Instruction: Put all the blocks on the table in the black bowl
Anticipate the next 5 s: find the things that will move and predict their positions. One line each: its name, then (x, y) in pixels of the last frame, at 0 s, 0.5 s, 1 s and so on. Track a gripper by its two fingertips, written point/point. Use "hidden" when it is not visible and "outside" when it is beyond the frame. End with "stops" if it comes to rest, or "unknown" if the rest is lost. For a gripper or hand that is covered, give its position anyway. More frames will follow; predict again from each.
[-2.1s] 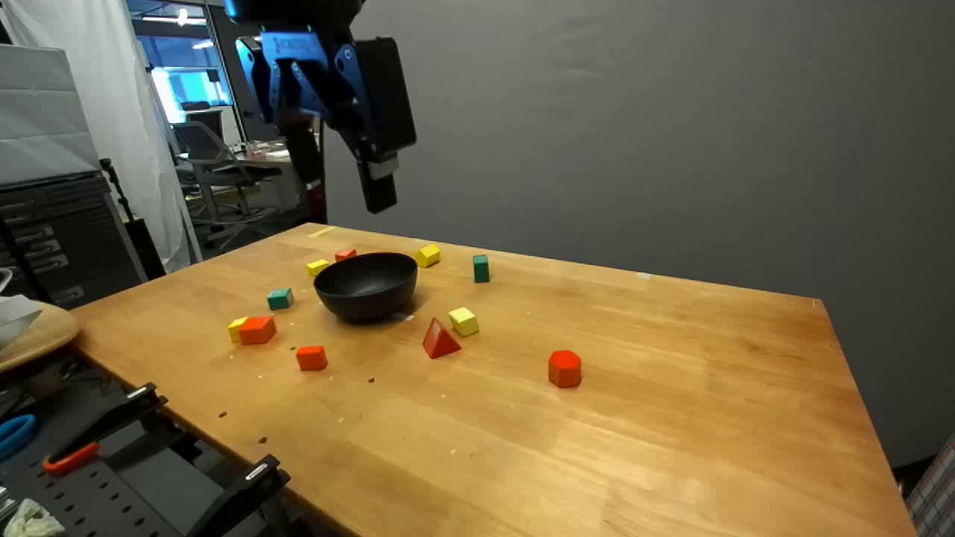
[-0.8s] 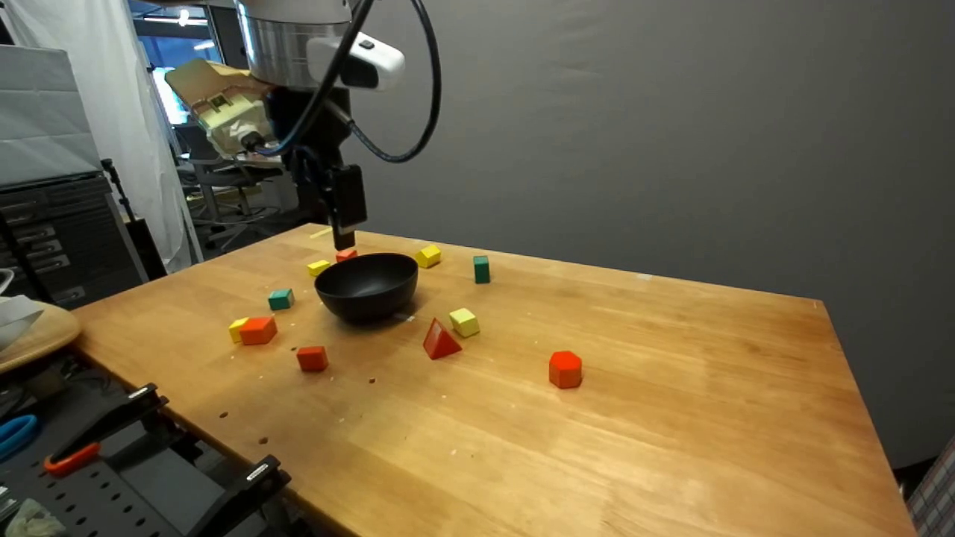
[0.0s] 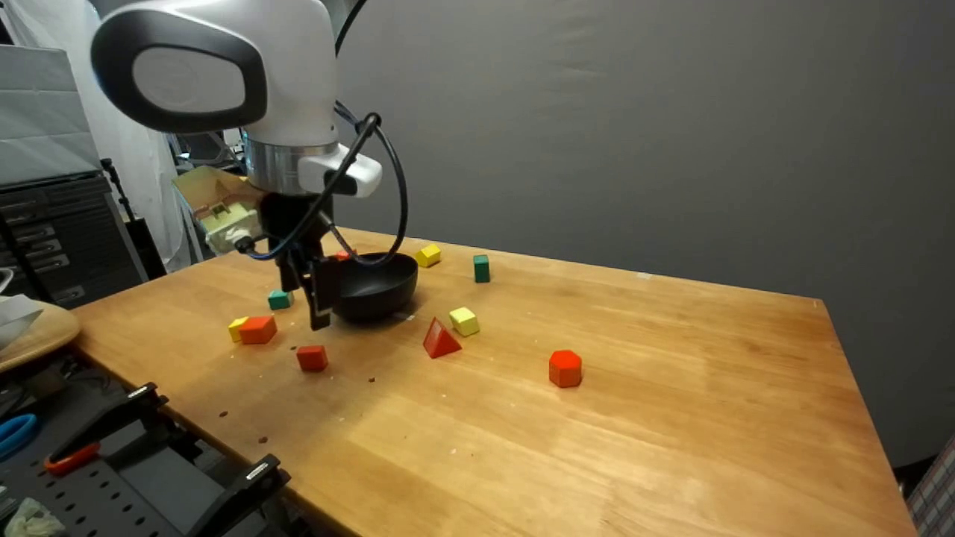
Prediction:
small red block: (312, 358) (312, 358) (309, 358) (320, 307) (350, 236) (369, 266) (382, 286) stops
gripper: (321, 327)/(291, 293) (325, 378)/(301, 348) (321, 373)/(312, 361) (329, 328)/(319, 322) (368, 224)/(356, 223) (379, 267)/(368, 266) (391, 273)/(361, 267) (431, 239)/(388, 229) (436, 280)/(396, 264) (444, 334)/(417, 305) (438, 343)/(417, 311)

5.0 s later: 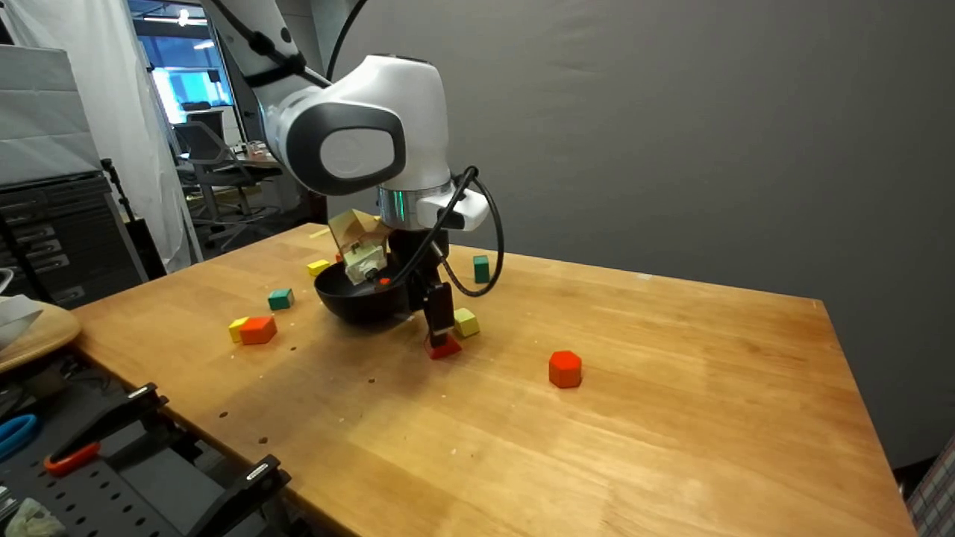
red triangular block: (440, 340) (439, 340) (408, 298) (377, 218) (356, 257) (358, 291) stops
gripper: (438, 343)/(417, 311) (446, 357)/(430, 335) (415, 316)/(401, 304) (387, 211)/(369, 208) (366, 267)/(349, 261) (375, 276)/(343, 265) (321, 227)/(276, 222) (313, 248)/(262, 259) (305, 261)/(252, 269) (293, 279)/(240, 284) (303, 292)/(252, 296)

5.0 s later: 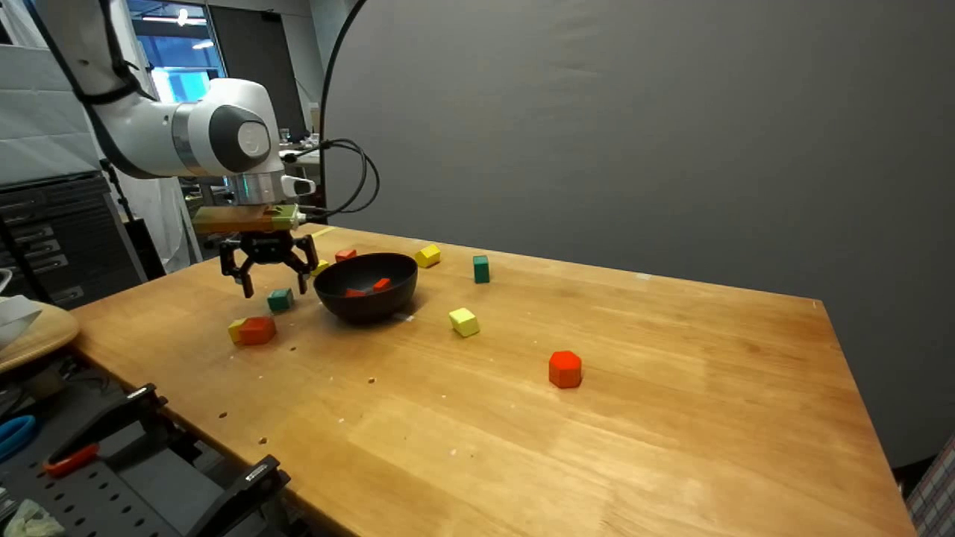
teal cube: (281, 300) (283, 291) (304, 278) (347, 272) (373, 268) hidden hidden hidden hidden hidden hidden
orange-red rectangular block: (257, 330) (257, 330) (257, 330) (257, 330) (257, 330) (257, 330) (257, 330) (257, 330) (257, 330) (257, 329) (271, 303)
small yellow cube: (240, 330) (240, 330) (240, 330) (240, 330) (240, 330) (240, 330) (240, 330) (240, 330) (240, 330) (241, 329) (253, 303)
gripper: (303, 292)/(252, 296) (296, 301)/(274, 302) (310, 250)/(289, 255) (379, 241)/(358, 246) (387, 267)/(352, 271) (332, 252)/(278, 251) (273, 294)/(212, 291) (262, 323)/(202, 320) (271, 337)/(212, 340) (276, 332)/(236, 336) (280, 316)/(242, 323)

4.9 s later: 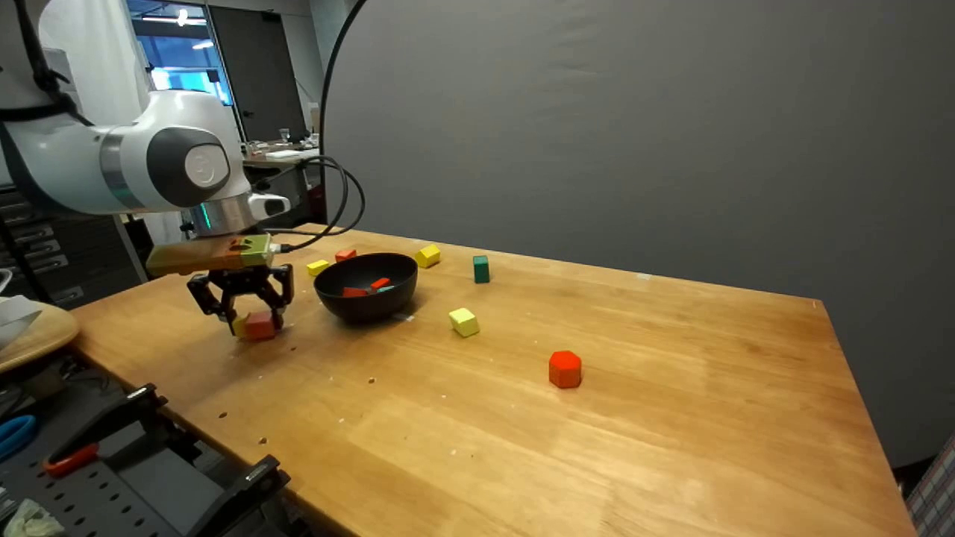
orange-red rectangular block: (261, 325) (298, 244) (360, 216) (365, 238) (371, 259) (376, 279) stops
small yellow cube: (243, 325) (280, 247) (345, 219) hidden hidden hidden hidden hidden hidden hidden hidden
red star-shaped block: (346, 258) (346, 258) (346, 258) (346, 258) (346, 258) (346, 258) (346, 258) (346, 258) (346, 258) (348, 248) (349, 233)
gripper: (277, 326)/(239, 332) (317, 240)/(281, 252) (377, 217)/(344, 228) (386, 259)/(354, 261) (373, 240)/(325, 241) (349, 189)/(300, 194) (347, 202)/(299, 205) (366, 231)/(323, 228) (367, 241)/(328, 243) (366, 254)/(346, 255) (366, 248)/(351, 249)

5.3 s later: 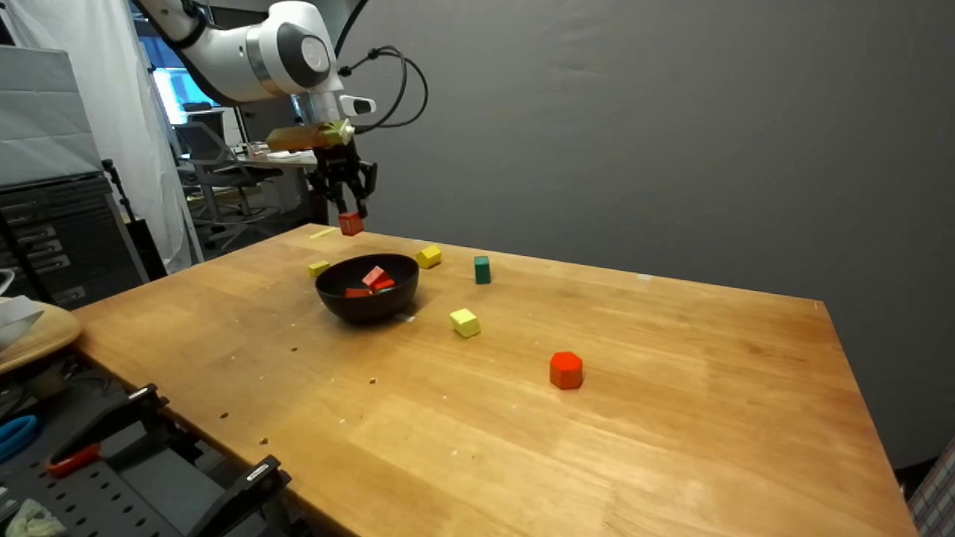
red star-shaped block: (351, 224) (362, 261) (372, 294) stops
yellow block: (428, 257) (428, 257) (428, 257) (428, 257) (428, 257) (428, 257) (428, 257) (428, 257) (428, 257) (422, 245) (408, 219)
gripper: (364, 216)/(347, 218) (392, 245)/(374, 245) (391, 254)/(360, 251) (406, 181)/(367, 181) (395, 207)/(358, 204) (416, 232)/(381, 228) (434, 238)/(400, 236) (445, 237)/(415, 238) (444, 245)/(417, 246) (437, 263)/(424, 260) (418, 228)/(405, 226)

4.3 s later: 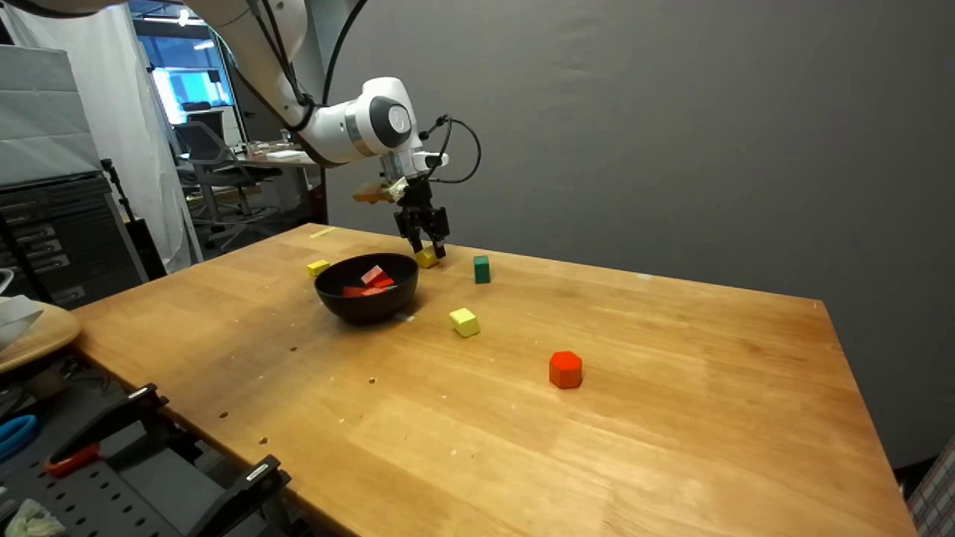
yellow block: (428, 257) (415, 231) (402, 214) (392, 256) (384, 292) stops
dark green rectangular block: (480, 268) (480, 268) (480, 268) (480, 268) (480, 268) (480, 268) (480, 268) (480, 268) (480, 268) (461, 245) (404, 206)
gripper: (442, 256)/(421, 255) (427, 253)/(416, 250) (416, 216)/(403, 216) (387, 271)/(375, 267) (407, 260)/(388, 247) (454, 230)/(429, 218) (484, 236)/(457, 229) (492, 260)/(466, 253) (489, 275)/(473, 269) (473, 257)/(460, 250) (416, 206)/(400, 205)

